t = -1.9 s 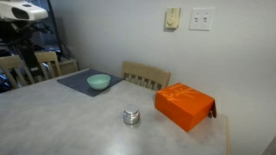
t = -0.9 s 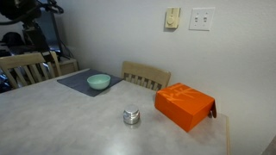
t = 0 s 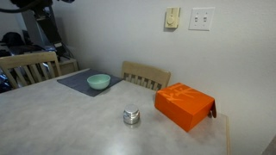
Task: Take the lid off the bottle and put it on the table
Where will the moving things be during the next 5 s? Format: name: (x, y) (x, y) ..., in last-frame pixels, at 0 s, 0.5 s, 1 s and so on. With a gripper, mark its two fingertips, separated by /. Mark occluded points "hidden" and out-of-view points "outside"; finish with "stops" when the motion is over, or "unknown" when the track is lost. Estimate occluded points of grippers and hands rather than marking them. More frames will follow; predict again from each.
gripper: (63, 51)/(57, 41) (83, 39)/(77, 29) (90, 36)/(85, 27) (68, 32)/(70, 23) (71, 12)/(76, 16) (98, 43)/(96, 44) (119, 45)/(110, 43) (116, 78)/(107, 71) (122, 73)/(112, 67) (131, 83)/(119, 76) (129, 91)/(117, 83)

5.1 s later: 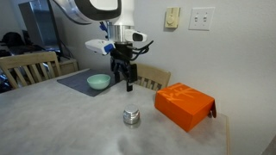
gripper: (130, 91)/(118, 83) (130, 98)/(118, 90) (131, 106)/(119, 98) (135, 112)/(122, 104) (137, 112)/(124, 105) (136, 109)/(123, 102) (134, 113)/(121, 105) (133, 118)/(120, 110) (132, 118)/(122, 112) (135, 115)/(122, 108) (138, 112)/(125, 105)

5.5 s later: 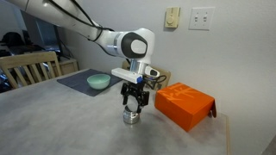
round silver lid: (131, 109) (132, 110) (132, 110) (132, 107) (126, 103) (117, 107) (109, 110) stops
gripper: (138, 114)/(125, 106) (137, 117)/(125, 110) (136, 116)/(126, 110) (136, 113)/(126, 108) (131, 108)/(121, 104) (121, 111)/(112, 107) (113, 115)/(103, 110) (110, 116)/(100, 112) (112, 114)/(101, 110) (117, 109)/(104, 105) (109, 91)/(98, 92)

